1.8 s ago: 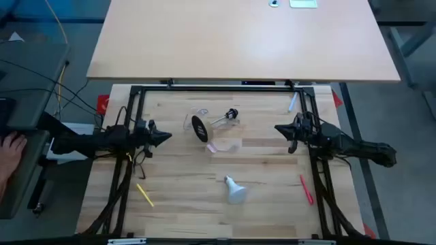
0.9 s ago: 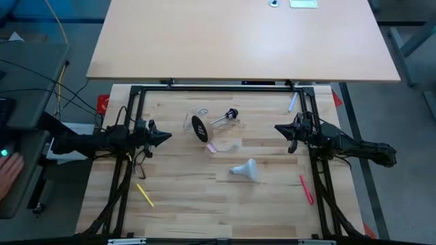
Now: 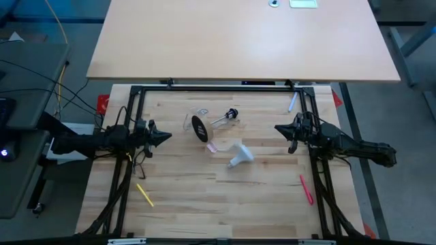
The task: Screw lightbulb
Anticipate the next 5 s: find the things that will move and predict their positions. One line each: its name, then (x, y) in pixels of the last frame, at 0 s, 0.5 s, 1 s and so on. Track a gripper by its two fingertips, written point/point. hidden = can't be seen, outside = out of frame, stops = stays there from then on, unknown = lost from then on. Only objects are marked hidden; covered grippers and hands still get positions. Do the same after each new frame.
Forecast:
robot's left gripper: (171, 135)/(171, 135) (171, 135)/(171, 135) (162, 115)/(162, 115) (190, 106)/(190, 106) (202, 79)/(202, 79) (205, 92)/(205, 93) (203, 105)/(201, 116) (200, 114)/(196, 125) (201, 114)/(210, 117) (202, 104)/(208, 114) (205, 112)/(198, 123)
robot's right gripper: (274, 126)/(274, 126) (274, 126)/(274, 126) (274, 126)/(274, 126) (274, 126)/(274, 126) (286, 110)/(286, 110) (279, 103)/(279, 103) (265, 102)/(268, 97) (264, 102)/(270, 95) stops

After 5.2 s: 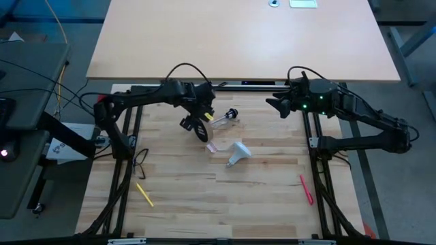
white light bulb: (240, 153) (240, 153) (240, 154) (242, 156) (243, 160) (245, 164) (245, 164) (242, 158) (236, 148) (234, 144) (234, 143)
lamp with round wooden base: (211, 125) (211, 125) (209, 123) (201, 125) (187, 126) (188, 116) (188, 97) (183, 95) stops
robot's left gripper: (207, 111)/(200, 122) (205, 118)/(198, 127) (201, 123)/(198, 126) (189, 125)/(186, 129) (174, 130)/(172, 135) (177, 119)/(175, 124) (176, 104)/(175, 109) stops
robot's right gripper: (266, 99)/(272, 94) (266, 100)/(272, 95) (266, 100)/(272, 95) (267, 127)/(271, 121) (254, 156)/(254, 145) (256, 172)/(257, 171) (250, 178)/(250, 178) (252, 159)/(252, 159) (242, 141)/(242, 141) (240, 138)/(240, 138) (238, 124)/(238, 124)

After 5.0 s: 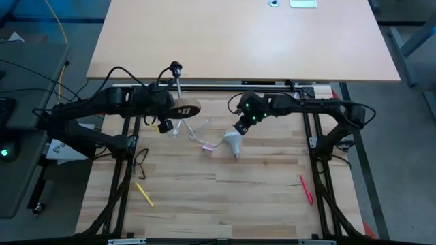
white light bulb: (234, 143) (234, 143) (234, 144) (233, 153) (231, 161) (232, 168) (232, 175) (229, 183) (228, 192) (231, 196) (232, 181)
lamp with round wooden base: (181, 95) (183, 98) (187, 106) (184, 111) (181, 115) (179, 125) (175, 151) (168, 173) (164, 176) (164, 177) (165, 171)
robot's left gripper: (174, 105)/(176, 110) (177, 108)/(179, 113) (181, 115)/(183, 120) (180, 120)/(183, 125) (175, 124)/(178, 129) (173, 133)/(175, 138) (169, 163)/(171, 168) (157, 180)/(158, 185) (152, 184)/(151, 190) (153, 184)/(152, 190) (148, 193)/(143, 196)
robot's right gripper: (238, 124)/(238, 124) (238, 127)/(238, 127) (240, 132)/(240, 132) (242, 143)/(242, 143) (242, 159)/(242, 159) (244, 180)/(244, 180) (243, 191)/(243, 191) (221, 189)/(220, 176) (219, 200)/(229, 187) (225, 197)/(232, 190) (230, 182)/(231, 174)

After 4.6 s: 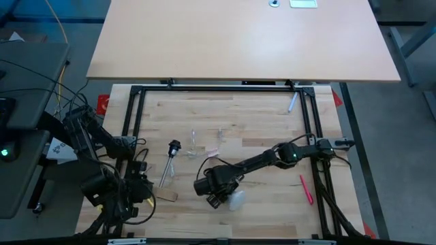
white light bulb: (232, 197) (232, 177) (232, 157) (232, 151) (232, 154) (227, 159) (227, 161) (228, 144) (220, 138) (212, 132) (209, 127)
lamp with round wooden base: (165, 178) (165, 170) (166, 162) (167, 155) (168, 150) (165, 155) (164, 158) (162, 162) (164, 158) (166, 154) (165, 152)
robot's left gripper: (152, 185)/(151, 191) (149, 188)/(144, 191) (159, 159)/(155, 162) (150, 150)/(146, 151) (161, 145)/(156, 145) (157, 151)/(152, 151) (158, 152)/(153, 152) (151, 158)/(147, 159) (151, 155)/(147, 157) (154, 150)/(149, 153) (152, 150)/(148, 153)
robot's right gripper: (226, 197)/(231, 191) (230, 178)/(230, 170) (228, 161)/(226, 155) (224, 160)/(223, 157) (225, 162)/(224, 159) (221, 167)/(221, 166) (221, 174)/(221, 172) (223, 149)/(222, 142) (215, 138)/(215, 130) (218, 130)/(217, 123) (208, 127)/(207, 119)

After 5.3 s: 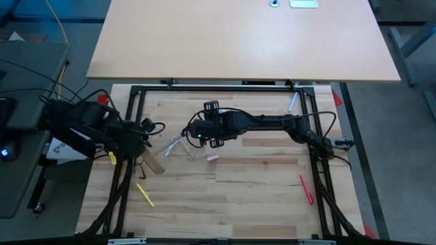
white light bulb: (208, 123) (208, 122) (209, 122) (210, 123) (212, 127) (214, 132) (217, 138) (219, 143) (225, 149) (231, 151) (235, 152)
lamp with round wooden base: (164, 150) (165, 151) (167, 151) (169, 151) (169, 151) (170, 151) (170, 150) (171, 150) (173, 151) (177, 152) (180, 153)
robot's left gripper: (151, 147)/(147, 151) (151, 149)/(147, 153) (154, 150)/(150, 154) (156, 146)/(152, 150) (158, 143)/(153, 146) (161, 141)/(156, 143) (160, 142)/(156, 144) (161, 142)/(156, 143) (165, 142)/(160, 143) (169, 147)/(165, 147) (172, 146)/(168, 146)
robot's right gripper: (209, 123)/(208, 116) (208, 126)/(206, 119) (208, 124)/(206, 117) (207, 127)/(205, 120) (209, 133)/(206, 126) (212, 138)/(210, 131) (212, 145)/(210, 138) (213, 153)/(211, 147) (216, 159)/(215, 154) (221, 166)/(220, 164) (214, 166)/(214, 163)

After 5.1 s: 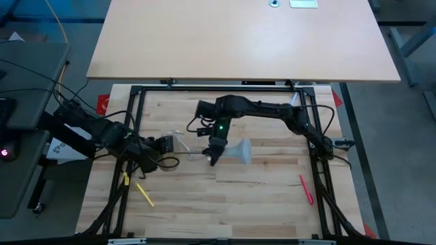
white light bulb: (236, 152) (231, 157) (221, 111) (205, 71) (202, 39) (206, 39) (210, 42) (212, 42) (214, 44) (212, 42) (208, 38)
lamp with round wooden base: (181, 153) (176, 159) (180, 148) (187, 127) (196, 112) (197, 114) (199, 116) (200, 117) (201, 118) (199, 113) (197, 106)
robot's left gripper: (172, 146)/(168, 147) (166, 152)/(162, 153) (167, 148)/(164, 152) (176, 131)/(176, 135) (185, 118)/(186, 124) (184, 121)/(186, 126) (188, 125)/(190, 131) (190, 124)/(191, 130) (190, 125)/(191, 130) (189, 116)/(190, 121) (184, 109)/(185, 114)
robot's right gripper: (212, 164)/(213, 162) (209, 144)/(211, 143) (206, 100)/(206, 98) (225, 51)/(226, 42) (207, 55)/(203, 42) (211, 53)/(200, 41) (213, 57)/(200, 46) (213, 61)/(200, 49) (210, 59)/(204, 54) (206, 59)/(200, 55) (196, 57)/(194, 53)

